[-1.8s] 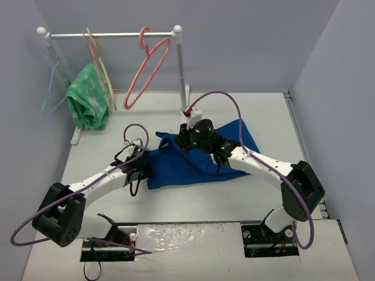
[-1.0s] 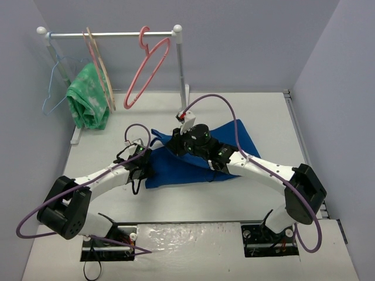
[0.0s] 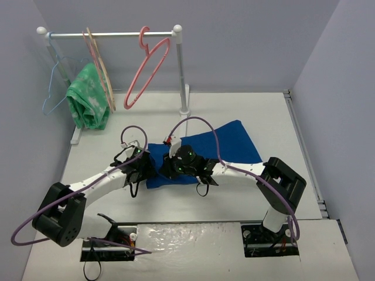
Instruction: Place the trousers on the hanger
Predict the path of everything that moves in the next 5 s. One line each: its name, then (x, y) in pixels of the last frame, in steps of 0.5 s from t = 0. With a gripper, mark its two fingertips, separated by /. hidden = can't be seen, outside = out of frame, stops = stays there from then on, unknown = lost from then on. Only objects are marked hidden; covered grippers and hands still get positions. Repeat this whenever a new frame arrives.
blue trousers: (205, 156) (205, 156) (205, 156) (201, 158) (193, 162) (189, 164) (189, 164) (188, 164) (187, 164) stops
robot's left gripper: (143, 176)/(153, 172) (126, 169)/(142, 162) (124, 169)/(140, 163) (159, 157)/(168, 156) (143, 173)/(149, 170) (126, 174)/(134, 169) (144, 170)/(153, 167) (139, 172)/(146, 167) (138, 171)/(145, 167) (137, 172)/(144, 168) (137, 164)/(147, 160)
robot's right gripper: (159, 172)/(161, 170) (157, 177)/(160, 175) (152, 186)/(161, 176) (201, 148)/(212, 147) (197, 166)/(207, 166) (181, 159)/(192, 158) (208, 128)/(217, 130) (220, 134)/(226, 139) (219, 127)/(227, 131) (214, 150)/(220, 154) (204, 150)/(213, 151)

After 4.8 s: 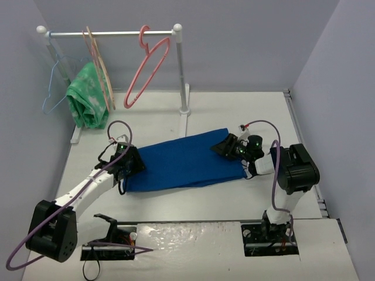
pink plastic hanger: (148, 68) (148, 68) (148, 68) (148, 68) (148, 68) (150, 68) (148, 61) (144, 73) (153, 112) (175, 141) (179, 148)
robot's left gripper: (136, 170)/(144, 167) (133, 160)/(147, 156) (122, 118)/(146, 118) (118, 69)/(142, 72) (131, 77)/(149, 81) (141, 82)/(143, 82) (143, 76)/(145, 77) (137, 81)/(139, 81) (140, 124)/(142, 125) (168, 154)/(170, 154) (176, 158)/(178, 158)
robot's right gripper: (210, 149)/(217, 152) (208, 156)/(219, 156) (215, 160)/(227, 161) (219, 153)/(231, 153) (219, 154)/(231, 153) (217, 156)/(230, 154) (216, 158)/(228, 156) (216, 158)/(228, 156) (224, 156)/(238, 156) (235, 154)/(247, 158) (234, 162)/(244, 166)

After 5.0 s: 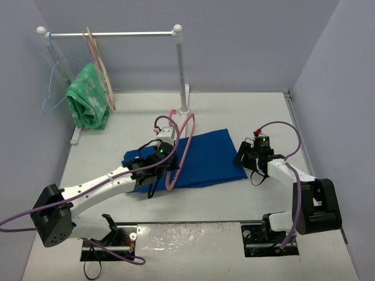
blue trousers: (185, 163) (176, 165) (175, 166) (175, 166) (175, 166) (175, 166) (171, 165) (163, 164) (156, 165) (154, 166) (153, 166)
pink plastic hanger: (179, 148) (178, 149) (180, 149) (182, 150) (184, 151) (187, 151) (189, 150) (184, 151) (175, 155) stops
robot's left gripper: (176, 158)/(177, 158) (174, 158)/(176, 158) (176, 159)/(178, 159) (179, 161)/(181, 161) (180, 160)/(182, 160) (182, 161)/(183, 161) (186, 162)/(188, 162) (184, 163)/(186, 163) (174, 168)/(176, 168) (171, 166)/(173, 165) (175, 165)/(176, 165)
robot's right gripper: (234, 161)/(245, 165) (223, 173)/(228, 174) (228, 157)/(237, 160) (222, 158)/(230, 160) (219, 154)/(227, 156) (221, 153)/(223, 153) (208, 144)/(209, 145) (187, 140)/(188, 140) (175, 145)/(176, 146) (172, 150)/(173, 150) (168, 153)/(174, 152)

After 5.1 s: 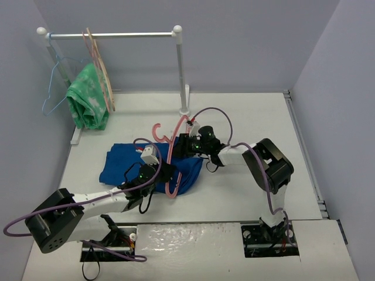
pink plastic hanger: (174, 154) (175, 155) (175, 155) (175, 155) (173, 155) (172, 157) (170, 158) stops
robot's left gripper: (174, 166)/(176, 166) (173, 167)/(174, 167) (173, 167)/(174, 166) (173, 167)/(174, 166) (172, 167)/(173, 166) (171, 168)/(173, 168) (169, 171)/(171, 170) stops
robot's right gripper: (168, 154)/(175, 153) (174, 149)/(182, 145) (192, 148)/(201, 146) (191, 163)/(198, 162) (185, 163)/(189, 162) (178, 164)/(179, 164) (169, 164)/(170, 164) (164, 170)/(165, 170) (160, 167)/(163, 166) (161, 165)/(167, 163) (165, 162)/(172, 158)

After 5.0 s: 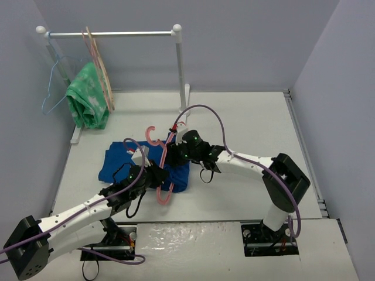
robot's left gripper: (167, 172)/(169, 172) (168, 172)/(169, 172) (167, 172)/(168, 172) (168, 173)/(170, 172) (165, 172)/(167, 172) (165, 171)/(167, 171) (168, 169)/(169, 169) (169, 170)/(170, 169) (169, 170)/(170, 170) (154, 166)/(169, 165) (151, 169)/(165, 164)
robot's right gripper: (165, 162)/(172, 158) (176, 165)/(178, 164) (167, 174)/(169, 174) (160, 175)/(161, 174) (167, 170)/(169, 169) (173, 158)/(180, 153) (163, 150)/(171, 141) (158, 150)/(165, 139) (162, 145)/(164, 142) (165, 146)/(166, 143) (168, 148)/(169, 144)

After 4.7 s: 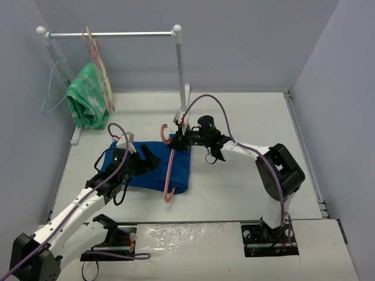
blue trousers: (147, 164) (149, 165) (150, 165) (150, 163) (150, 158) (156, 146) (155, 143) (154, 142) (155, 140) (161, 145) (169, 145)
pink plastic hanger: (174, 158) (175, 160) (175, 161) (175, 159) (174, 154) (174, 145) (173, 147) (170, 149) (175, 149) (182, 144) (179, 136)
robot's left gripper: (146, 164)/(160, 160) (157, 170)/(169, 165) (167, 166)/(175, 162) (173, 164)/(175, 163) (169, 139)/(171, 139) (169, 121)/(171, 120) (169, 117)/(171, 116) (169, 115)/(171, 115) (163, 115)/(165, 114) (140, 142)/(141, 142) (148, 141)/(150, 141)
robot's right gripper: (167, 146)/(168, 143) (169, 149)/(170, 146) (169, 149)/(171, 146) (170, 150)/(171, 147) (170, 142)/(171, 138) (170, 133)/(171, 129) (169, 134)/(170, 131) (167, 136)/(168, 133) (171, 135)/(171, 132) (183, 131)/(184, 128) (181, 117)/(182, 113)

